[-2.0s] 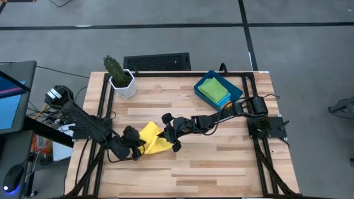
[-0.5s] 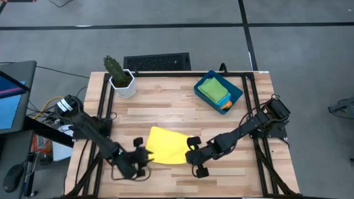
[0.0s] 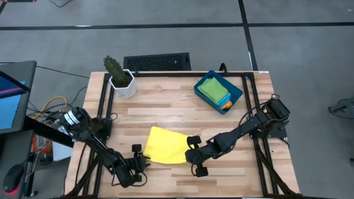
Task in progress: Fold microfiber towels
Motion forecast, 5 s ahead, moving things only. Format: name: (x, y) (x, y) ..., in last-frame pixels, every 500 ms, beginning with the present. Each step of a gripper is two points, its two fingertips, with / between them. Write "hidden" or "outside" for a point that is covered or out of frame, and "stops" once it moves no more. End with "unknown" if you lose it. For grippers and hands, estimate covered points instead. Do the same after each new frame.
yellow microfiber towel: (168, 146) (174, 148) (175, 150) (174, 153) (172, 156) stops
robot's left gripper: (150, 158)/(150, 162) (150, 156)/(151, 161) (154, 156)/(154, 161) (157, 163)/(157, 168) (154, 171)/(154, 176) (146, 169)/(146, 175) (145, 167)/(145, 172) (146, 164)/(146, 169) (146, 166)/(145, 171) (147, 170)/(147, 170) (151, 165)/(151, 165)
robot's right gripper: (188, 161)/(188, 160) (194, 168)/(193, 165) (198, 175)/(197, 168) (198, 178)/(196, 172) (197, 178)/(196, 173) (196, 178)/(195, 173) (195, 177)/(194, 172) (195, 177)/(194, 172) (195, 177)/(194, 172) (196, 175)/(196, 175) (198, 167)/(198, 166)

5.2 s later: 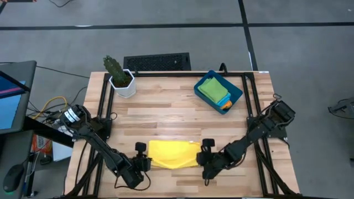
yellow microfiber towel: (174, 154) (174, 149) (173, 146) (172, 145) (172, 145) (172, 145) stops
robot's left gripper: (151, 160)/(151, 160) (150, 151)/(150, 151) (150, 144)/(150, 144) (151, 142)/(151, 142) (151, 138)/(152, 141) (152, 135)/(153, 141) (160, 140)/(161, 144) (158, 142)/(158, 142) (160, 144)/(160, 144) (168, 147)/(168, 147) (178, 145)/(178, 145)
robot's right gripper: (197, 160)/(197, 159) (197, 151)/(197, 150) (196, 141)/(196, 141) (195, 138)/(195, 138) (196, 139)/(196, 137) (197, 136)/(198, 133) (191, 138)/(192, 136) (192, 136)/(192, 136) (191, 133)/(191, 132) (184, 148)/(185, 147) (186, 148)/(186, 147)

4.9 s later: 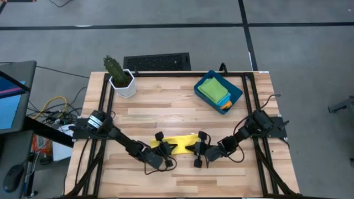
yellow microfiber towel: (175, 145) (175, 145) (176, 144) (176, 144) (176, 144) (175, 143) (179, 136) stops
robot's left gripper: (176, 145)/(176, 145) (178, 142)/(178, 142) (178, 134)/(178, 134) (178, 129)/(178, 129) (168, 145)/(168, 145) (159, 145)/(159, 145) (163, 136)/(163, 136) (174, 142)/(174, 142) (180, 144)/(180, 144) stops
robot's right gripper: (186, 148)/(186, 147) (186, 147)/(186, 147) (185, 146)/(185, 146) (183, 142)/(183, 141) (182, 148)/(182, 148) (181, 152)/(181, 151) (180, 146)/(180, 146) (181, 144)/(182, 143) (185, 145)/(185, 145) (193, 147)/(194, 146) (198, 150)/(199, 144)

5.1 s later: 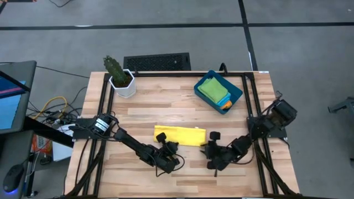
yellow microfiber towel: (180, 136) (180, 136) (180, 136) (178, 136) (174, 135) (173, 136) (171, 139) (167, 140) stops
robot's left gripper: (178, 143)/(178, 143) (178, 143)/(178, 143) (177, 143)/(177, 143) (177, 143)/(177, 143) (178, 143)/(178, 143) (181, 145)/(181, 145) (180, 152)/(180, 152) (174, 153)/(174, 153) (146, 140)/(146, 140) (150, 142)/(150, 142) (154, 141)/(154, 141)
robot's right gripper: (200, 150)/(201, 145) (204, 147)/(204, 142) (203, 146)/(203, 142) (199, 143)/(199, 143) (185, 137)/(185, 136) (181, 137)/(181, 136) (181, 137)/(181, 136) (181, 138)/(181, 137) (179, 139)/(179, 138) (173, 142)/(173, 141) (165, 141)/(165, 141)

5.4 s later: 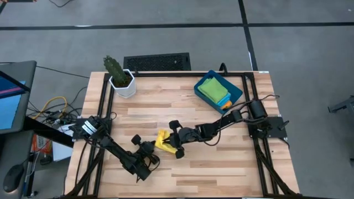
robot's left gripper: (155, 141)/(155, 141) (155, 141)/(155, 141) (154, 141)/(154, 141) (158, 136)/(158, 136) (167, 142)/(167, 142) (165, 144)/(165, 144) (163, 145)/(163, 145) (166, 141)/(166, 141) (165, 135)/(165, 135) (164, 136)/(164, 136) (162, 135)/(162, 135)
robot's right gripper: (163, 143)/(163, 141) (163, 144)/(162, 139) (167, 145)/(166, 139) (174, 142)/(174, 140) (175, 143)/(175, 143) (175, 144)/(175, 143) (172, 141)/(172, 141) (172, 137)/(172, 136) (171, 140)/(171, 140) (168, 149)/(168, 148) (170, 147)/(170, 146)

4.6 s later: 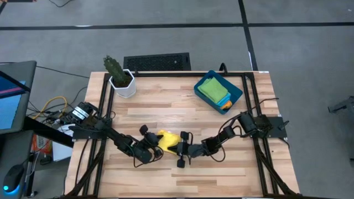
yellow microfiber towel: (169, 142) (170, 142) (171, 142) (172, 143) (172, 143) (174, 142) (178, 140) (194, 105) (209, 83) (212, 88) (212, 87)
robot's right gripper: (169, 149)/(169, 148) (173, 146)/(173, 143) (187, 144)/(192, 137) (186, 142)/(192, 138) (184, 143)/(190, 140) (180, 145)/(185, 142) (184, 143)/(184, 143) (195, 102)/(195, 101) (216, 87)/(216, 87) (220, 92)/(222, 92) (221, 86)/(228, 85)

